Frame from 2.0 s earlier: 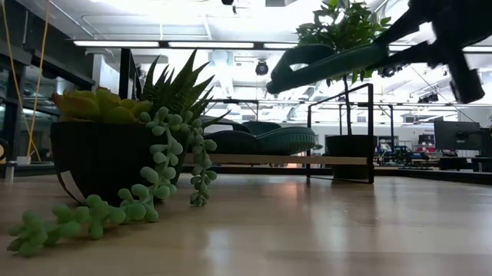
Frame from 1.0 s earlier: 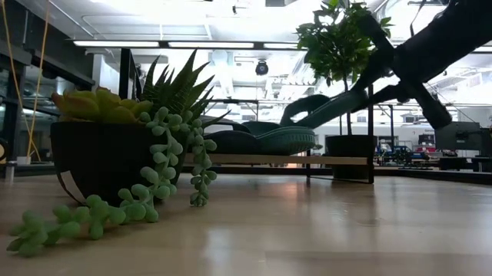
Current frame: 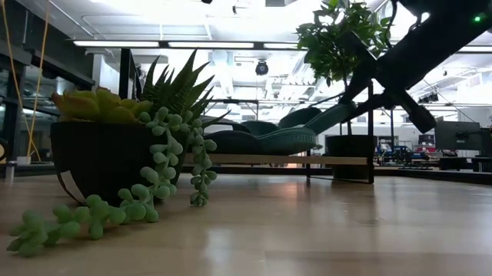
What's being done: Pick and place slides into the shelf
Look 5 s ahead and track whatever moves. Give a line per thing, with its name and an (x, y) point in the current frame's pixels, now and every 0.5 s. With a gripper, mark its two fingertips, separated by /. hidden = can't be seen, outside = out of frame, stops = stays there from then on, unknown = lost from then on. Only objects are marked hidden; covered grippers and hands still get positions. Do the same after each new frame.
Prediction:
teal slide sandal: (312, 126) (313, 129) (317, 132) (325, 138) (328, 142) stops
robot's right gripper: (336, 113)/(339, 117) (339, 122)/(342, 126) (339, 122)/(344, 128) (336, 122)/(354, 140) (352, 131)/(374, 148) (346, 86)/(364, 106) (311, 44)/(322, 55) (299, 75)/(304, 78) (306, 109)/(305, 107) (301, 116)/(298, 114) (307, 127)/(305, 124)

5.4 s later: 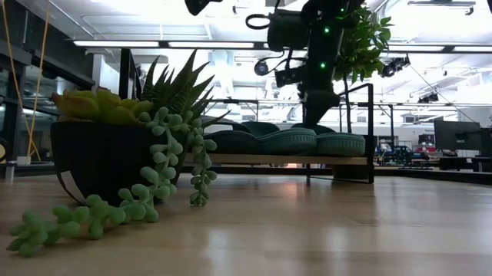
robot's left gripper: outside outside outside outside outside outside outside outside outside outside (132, 5)/outside
robot's right gripper: (308, 132)/(306, 128) (302, 131)/(301, 129) (297, 129)/(296, 129) (293, 128)/(293, 128) (303, 132)/(301, 129) (305, 122)/(303, 119) (293, 31)/(294, 38) outside outside outside outside

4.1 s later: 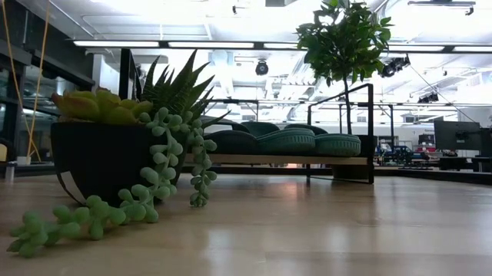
robot's left gripper: outside outside (132, 10)/(129, 1) (136, 63)/(135, 57) (133, 87)/(131, 82) (133, 93)/(128, 92) (133, 92)/(128, 91) (133, 87)/(128, 86) (129, 61)/(125, 58) (128, 56)/(124, 53) (129, 57)/(124, 54)
robot's right gripper: outside outside outside (386, 25)/(382, 34) (383, 64)/(382, 67) (383, 73)/(383, 73) (383, 73)/(382, 73) (383, 73)/(382, 73) (386, 67)/(386, 67) (397, 59)/(397, 59) (397, 60)/(397, 60)

